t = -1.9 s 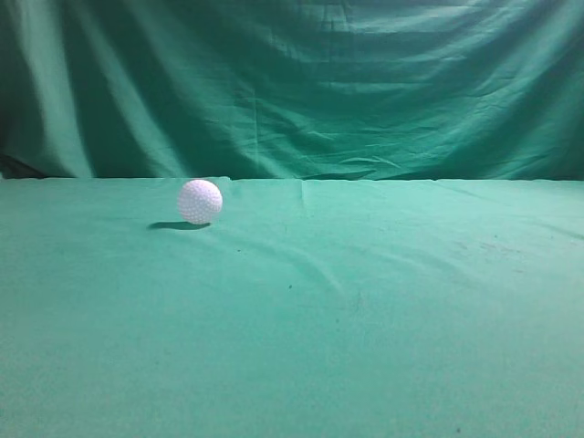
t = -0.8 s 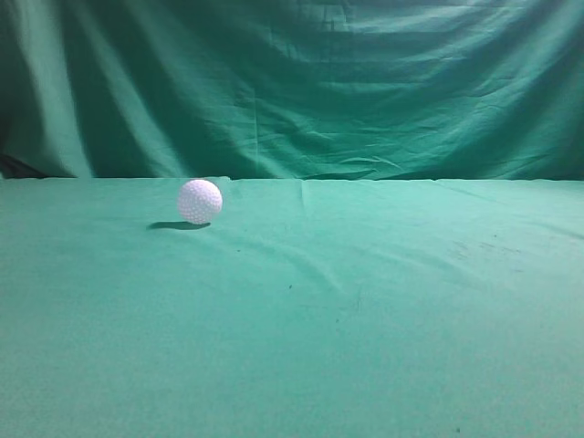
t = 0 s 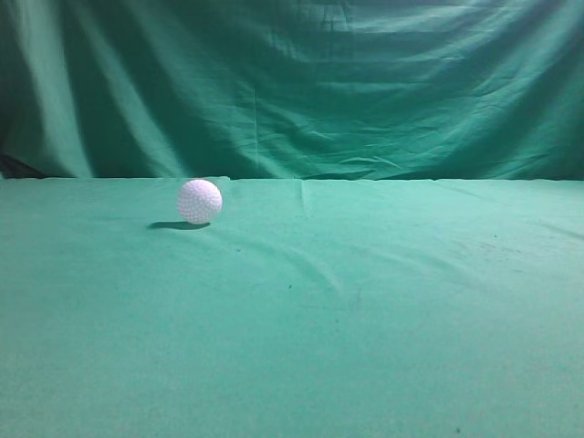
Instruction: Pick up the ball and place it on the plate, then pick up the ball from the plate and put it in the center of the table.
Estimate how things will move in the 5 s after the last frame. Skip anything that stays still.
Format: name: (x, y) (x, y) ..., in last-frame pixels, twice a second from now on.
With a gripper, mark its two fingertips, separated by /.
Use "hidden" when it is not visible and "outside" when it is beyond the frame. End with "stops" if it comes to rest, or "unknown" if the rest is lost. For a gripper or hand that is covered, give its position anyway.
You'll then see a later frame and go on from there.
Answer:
white dimpled ball: (200, 202) (200, 202) (200, 202) (200, 202) (200, 202) (200, 202) (199, 202) (197, 199) (166, 147) hidden hidden
left gripper: outside outside outside (99, 81)/(118, 74) (161, 146)/(201, 133) (177, 177)/(236, 161) (178, 199)/(228, 190) (184, 212)/(219, 209) (155, 163)/(189, 156) outside outside

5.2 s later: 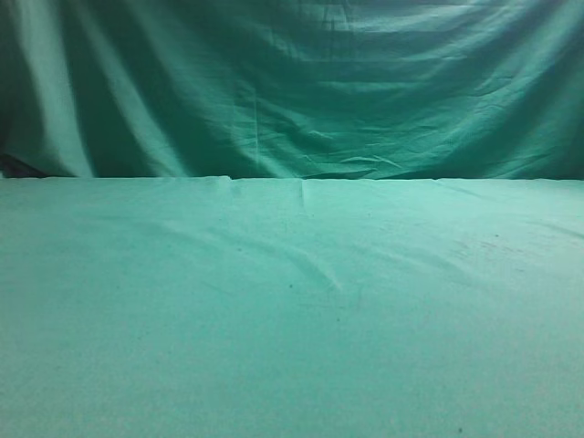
white dimpled ball: hidden hidden hidden hidden hidden hidden (16, 215) (174, 226) (324, 237) (418, 246) (461, 245)

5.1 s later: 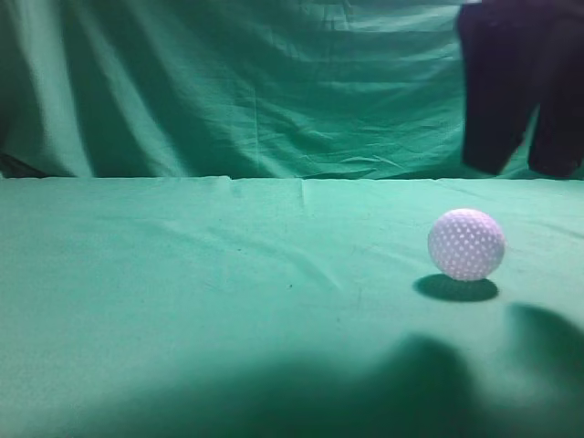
white dimpled ball: (466, 245) (456, 234) (425, 181) (343, 136) (241, 150) (219, 204) stops
right gripper: (485, 170)/(551, 173) (416, 235)/(517, 228) (388, 189)/(459, 179) (310, 148)/(359, 143) (212, 160)/(255, 162) (190, 198)/(240, 194) (190, 170)/(253, 163) outside outside outside outside

